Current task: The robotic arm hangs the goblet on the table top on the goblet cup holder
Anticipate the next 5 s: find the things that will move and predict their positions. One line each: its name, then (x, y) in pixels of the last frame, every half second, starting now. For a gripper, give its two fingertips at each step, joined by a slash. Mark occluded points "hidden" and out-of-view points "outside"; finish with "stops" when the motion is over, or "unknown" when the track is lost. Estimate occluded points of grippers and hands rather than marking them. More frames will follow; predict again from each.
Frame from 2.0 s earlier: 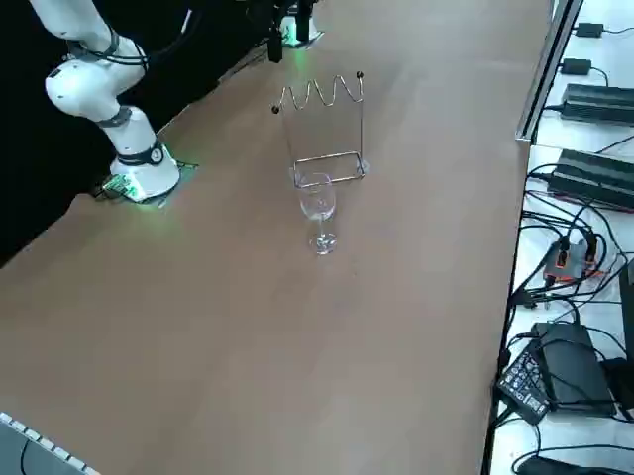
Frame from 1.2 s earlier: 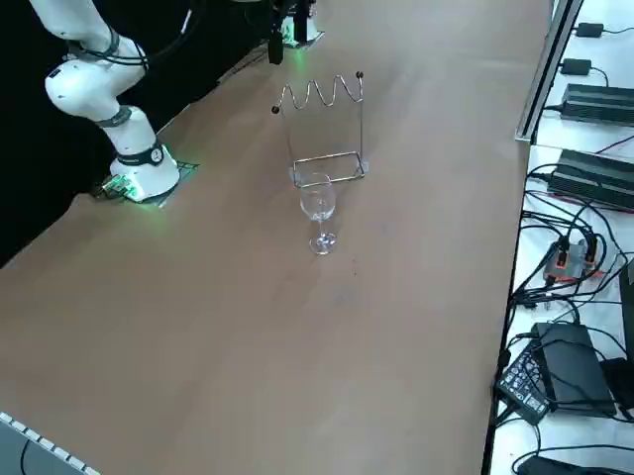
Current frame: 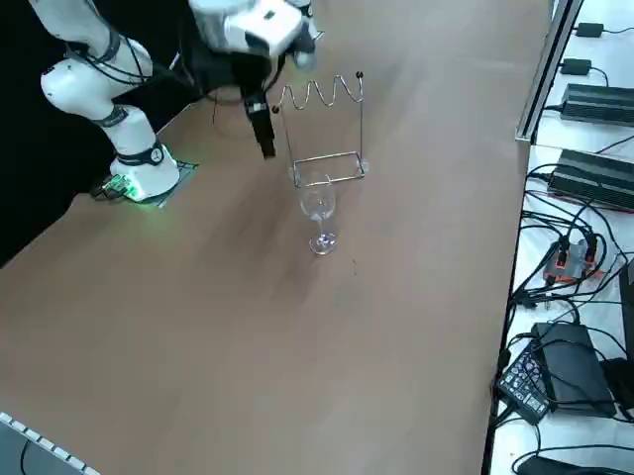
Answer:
black two-finger gripper: (269, 157)/(266, 139) (291, 199)/(280, 172) (313, 241)/(295, 206) (332, 264)/(309, 220) (340, 264)/(313, 225) (342, 256)/(313, 225) (342, 248)/(314, 225) (344, 248)/(316, 226) (346, 246)/(318, 225) (349, 242)/(321, 222) (350, 241)/(322, 221)

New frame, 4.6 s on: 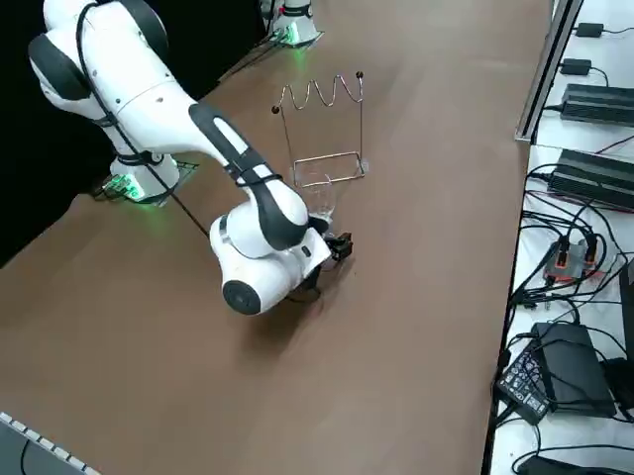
clear glass goblet: (319, 210) (320, 210) (320, 210) (321, 210) (322, 210) (323, 211) (325, 212) (326, 213) (335, 209) (347, 202) (359, 197)
black two-finger gripper: (350, 241)/(322, 221) (350, 241)/(323, 221) (350, 240)/(323, 221) (349, 239)/(324, 222) (346, 237)/(325, 223) (343, 237)/(326, 225) (339, 237)/(326, 227) (336, 237)/(326, 230) (345, 231)/(336, 225) (358, 223)/(349, 217) (370, 218)/(361, 211)

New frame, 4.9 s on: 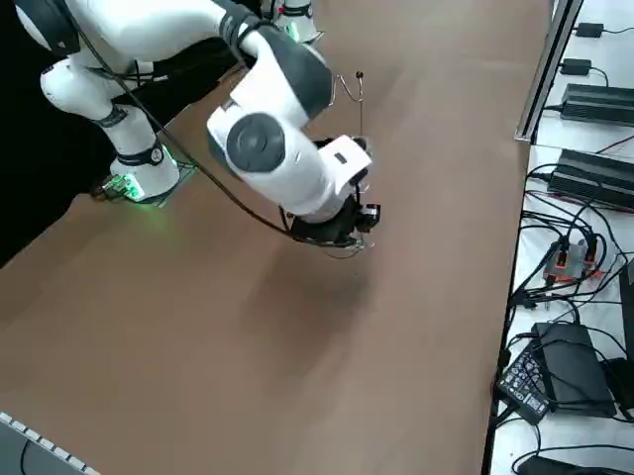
clear glass goblet: (356, 197) (371, 196) (386, 195) (381, 192) (369, 188) (358, 178) (347, 167) (337, 155) (340, 143) (348, 131) (354, 122)
black two-finger gripper: (368, 218)/(359, 212) (378, 217)/(369, 210) (388, 217)/(379, 207) (374, 210)/(368, 201) (352, 202)/(349, 192) (337, 187)/(337, 177) (325, 170)/(327, 161) (312, 154)/(317, 144) (314, 138)/(320, 129) (321, 123)/(327, 114) (327, 109)/(333, 101)

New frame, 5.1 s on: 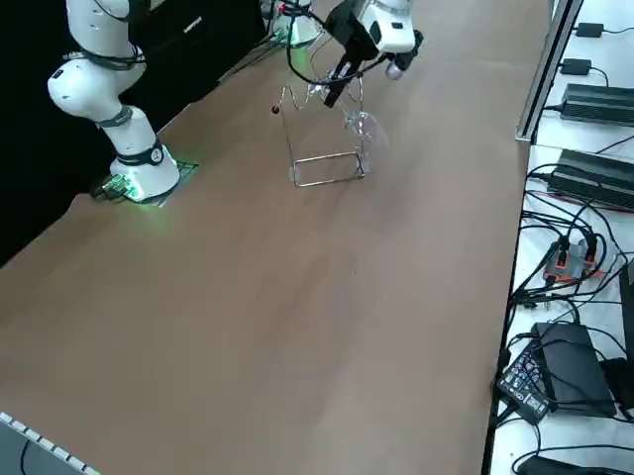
clear glass goblet: (356, 120) (358, 120) (361, 120) (363, 118) (365, 116) (368, 115) (370, 113) (372, 112) stops
black two-finger gripper: (328, 106)/(335, 98) (331, 105)/(337, 97) (334, 104)/(340, 96) (337, 102)/(343, 94) (341, 101)/(347, 93) (344, 100)/(350, 92) (346, 97)/(352, 90) (348, 97)/(354, 89) (351, 98)/(357, 90) stops

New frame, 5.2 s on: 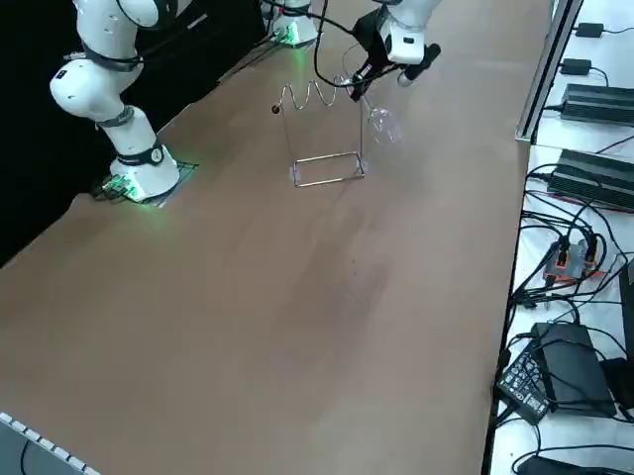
clear glass goblet: (375, 115) (374, 112) (368, 116) (362, 119) (361, 116) (359, 115) (357, 113) stops
black two-finger gripper: (354, 100)/(359, 92) (353, 98)/(358, 90) (346, 100)/(351, 92) (342, 101)/(347, 93) (341, 99)/(346, 91) (339, 97)/(344, 89) (336, 95)/(342, 87) stops

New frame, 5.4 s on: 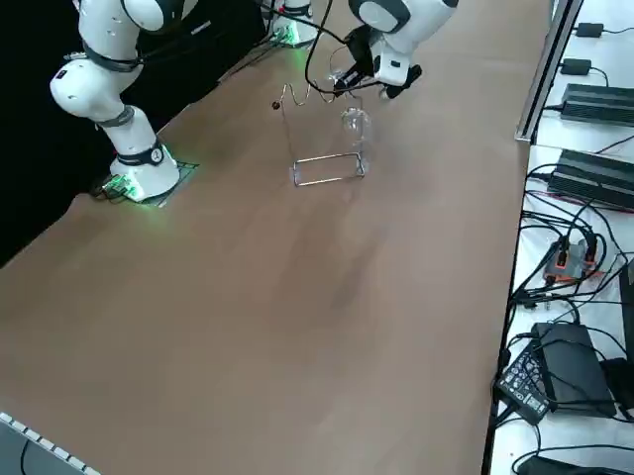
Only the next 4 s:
clear glass goblet: (352, 114) (344, 119) (342, 123) (343, 126) stops
black two-finger gripper: (335, 96)/(340, 87) (333, 99)/(338, 90) (333, 101)/(338, 92) (336, 101)/(341, 92) (339, 102)/(344, 91) (347, 107)/(356, 93) (356, 114)/(370, 95) (357, 114)/(377, 90) (334, 91)/(358, 65)

